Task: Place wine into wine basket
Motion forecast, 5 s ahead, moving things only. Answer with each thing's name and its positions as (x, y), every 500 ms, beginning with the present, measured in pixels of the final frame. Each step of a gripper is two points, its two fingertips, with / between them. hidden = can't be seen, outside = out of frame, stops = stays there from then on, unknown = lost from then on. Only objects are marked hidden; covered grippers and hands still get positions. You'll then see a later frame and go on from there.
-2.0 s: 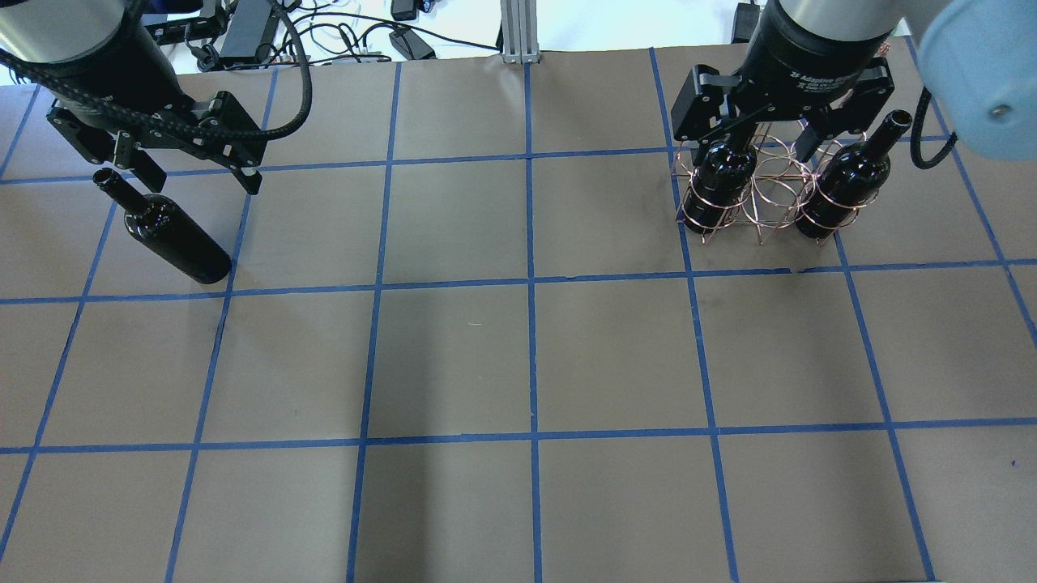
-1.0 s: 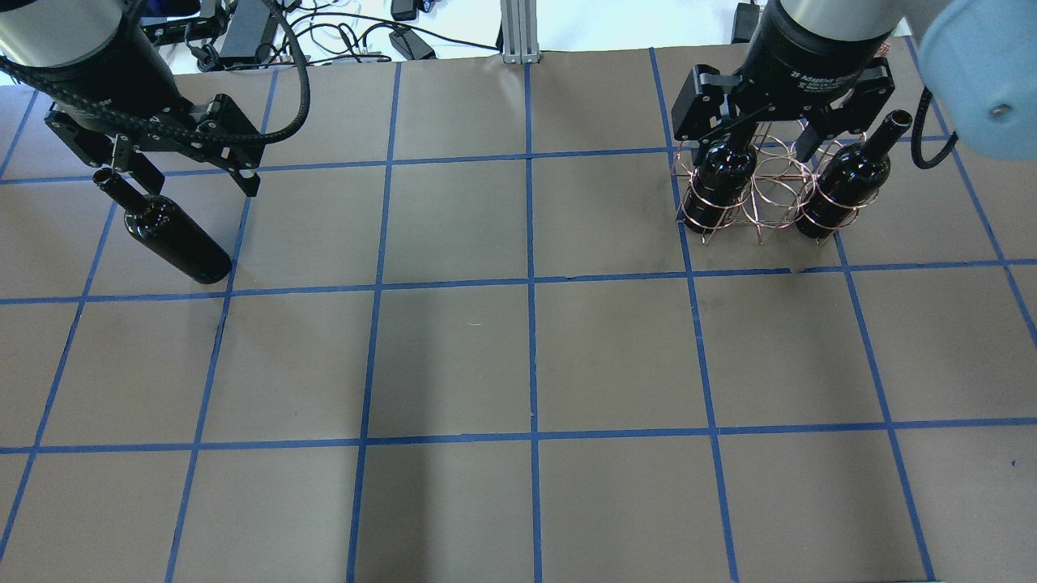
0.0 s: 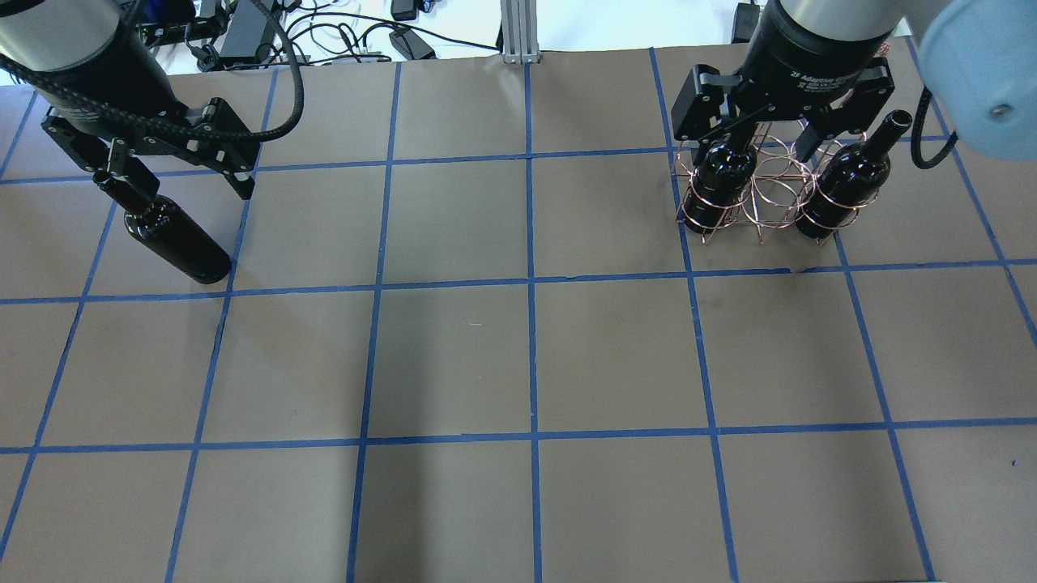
robot's left gripper: (160, 193)/(248, 193) (111, 197)/(199, 189) (54, 180)/(138, 169) (46, 158)/(124, 149) (75, 161)/(144, 156) (99, 184)/(163, 180) (100, 191)/(163, 186) (102, 193)/(160, 189) (113, 196)/(153, 193) (117, 204)/(139, 203) (118, 186)/(143, 184)

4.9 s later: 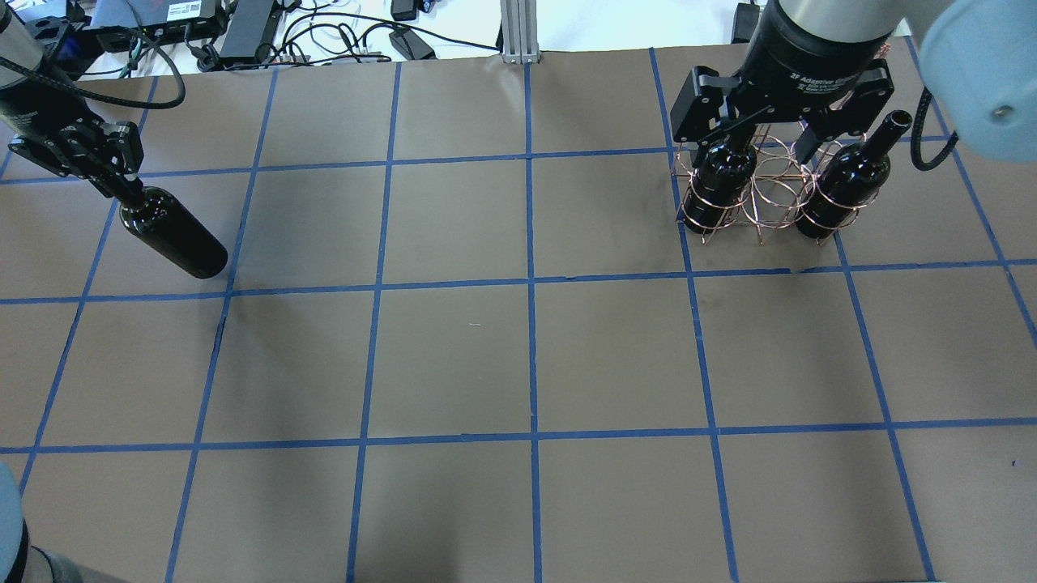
dark wine bottle: (167, 227) (245, 216) (324, 241) (395, 288) (449, 324) (473, 340) (486, 351) (495, 360) (497, 368) stops
robot's left gripper: (115, 190)/(138, 189) (180, 170)/(206, 166) (282, 200)/(308, 195) (364, 259)/(390, 255) (420, 292)/(446, 287) (451, 306)/(478, 301) (457, 320)/(483, 315) (473, 333)/(500, 329) (475, 339)/(501, 335) (474, 341)/(502, 337) (455, 333)/(517, 324)

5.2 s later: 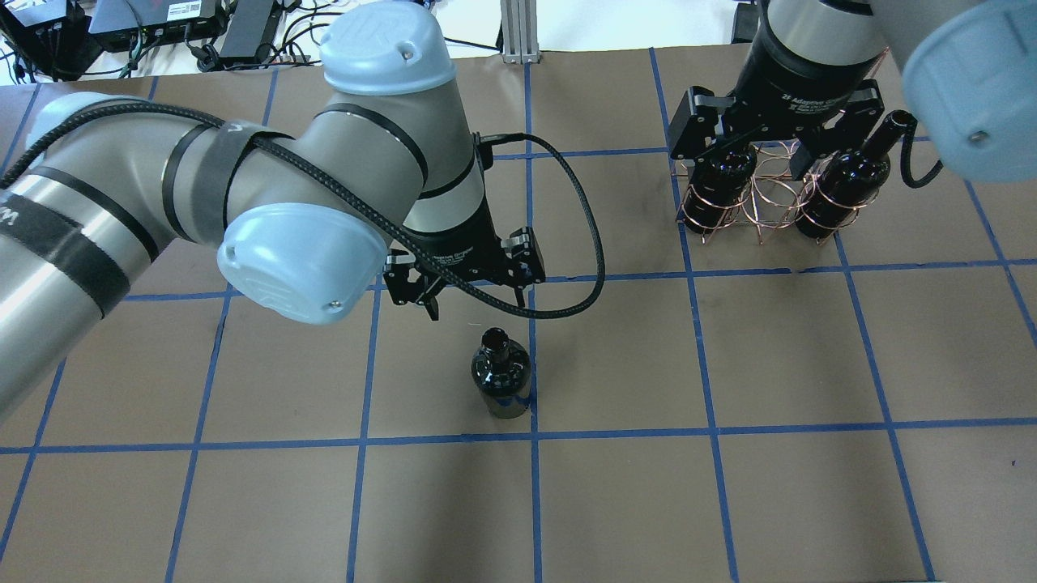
dark wine bottle: (501, 372) (501, 372) (501, 372) (501, 372) (501, 372) (501, 372) (500, 372) (503, 357) (536, 318) (654, 257) (771, 196)
robot's left gripper: (441, 313)/(515, 301) (367, 223)/(449, 207) (227, 171)/(308, 154) (193, 169)/(276, 154) (189, 180)/(272, 166) (188, 187)/(270, 173) (188, 188)/(270, 174) (188, 188)/(271, 174) (190, 195)/(273, 181) (199, 200)/(283, 187) (218, 195)/(304, 186)
robot's right gripper: (698, 174)/(793, 171) (668, 192)/(762, 189) (562, 216)/(652, 215) (468, 258)/(552, 255) (462, 320)/(542, 314) (472, 340)/(546, 337) (480, 348)/(523, 350) (484, 338)/(511, 340) (524, 293)/(553, 295) (701, 237)/(732, 235) (836, 166)/(868, 164)

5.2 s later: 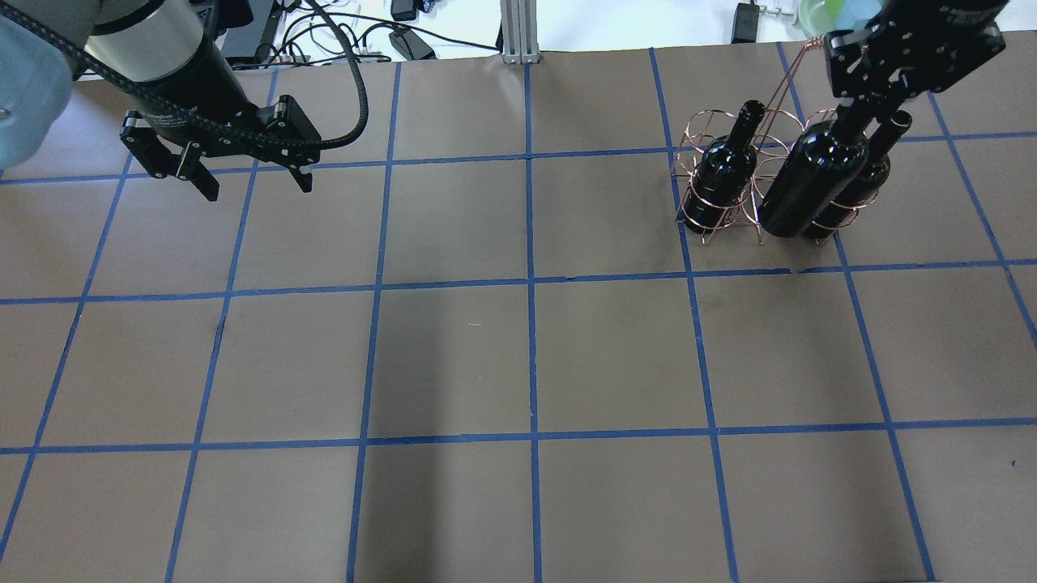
dark wine bottle: (815, 173) (815, 154) (815, 135) (812, 130) (808, 140) (802, 153) (783, 180) stops
robot's right gripper: (849, 116)/(882, 115) (845, 48)/(876, 47) (853, 49)/(884, 48) (850, 66)/(879, 65) (845, 71)/(874, 70) (843, 81)/(872, 80) (836, 85)/(880, 83) (822, 76)/(905, 72) (768, 97)/(857, 90) (699, 125)/(789, 122) (715, 140)/(807, 133)

